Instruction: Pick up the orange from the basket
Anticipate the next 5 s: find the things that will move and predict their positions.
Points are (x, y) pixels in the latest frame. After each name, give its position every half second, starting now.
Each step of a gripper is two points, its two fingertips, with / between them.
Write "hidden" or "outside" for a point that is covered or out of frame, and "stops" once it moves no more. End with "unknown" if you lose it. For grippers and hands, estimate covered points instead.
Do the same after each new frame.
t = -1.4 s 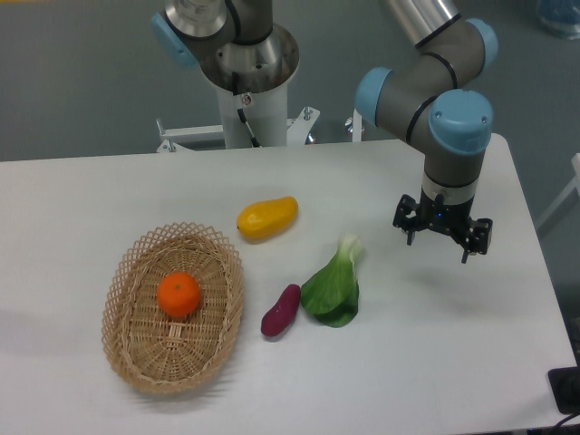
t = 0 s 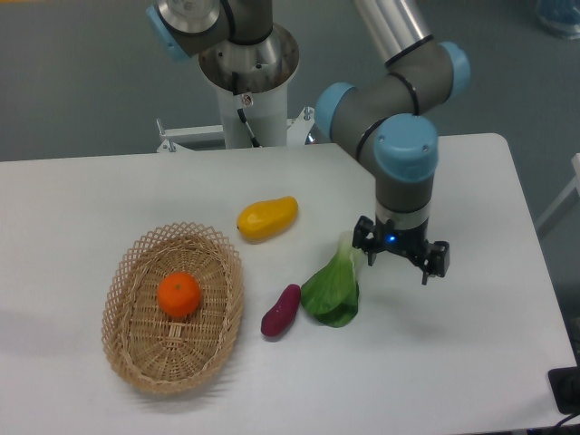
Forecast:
orange: (179, 295) (179, 295) (179, 295) (179, 295) (179, 295) (178, 295) (175, 297) (180, 299) (225, 301) (289, 299) (354, 289)
gripper: (426, 279)/(376, 262) (388, 294)/(338, 280) (325, 312)/(274, 298) (258, 316)/(212, 295) (213, 307)/(172, 282) (193, 304)/(155, 277) (189, 305)/(168, 291) (189, 307)/(169, 294) (240, 306)/(218, 295) (304, 307)/(279, 298) (373, 293)/(347, 284)

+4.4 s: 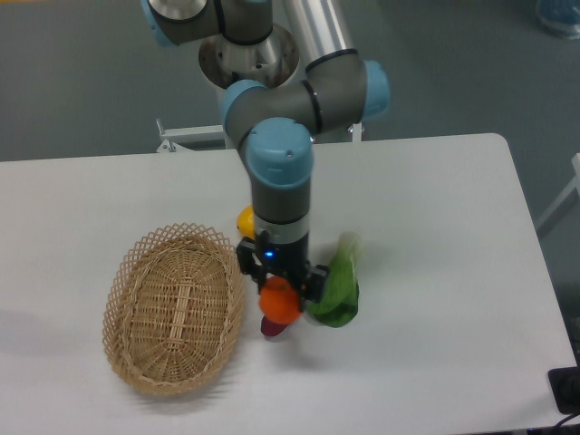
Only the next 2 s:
orange: (281, 300) (350, 289) (387, 284) (421, 276) (443, 268)
gripper: (299, 306)/(275, 296) (368, 294)/(342, 286) (411, 286)/(385, 275) (432, 284)/(405, 273) (465, 272)/(436, 263)

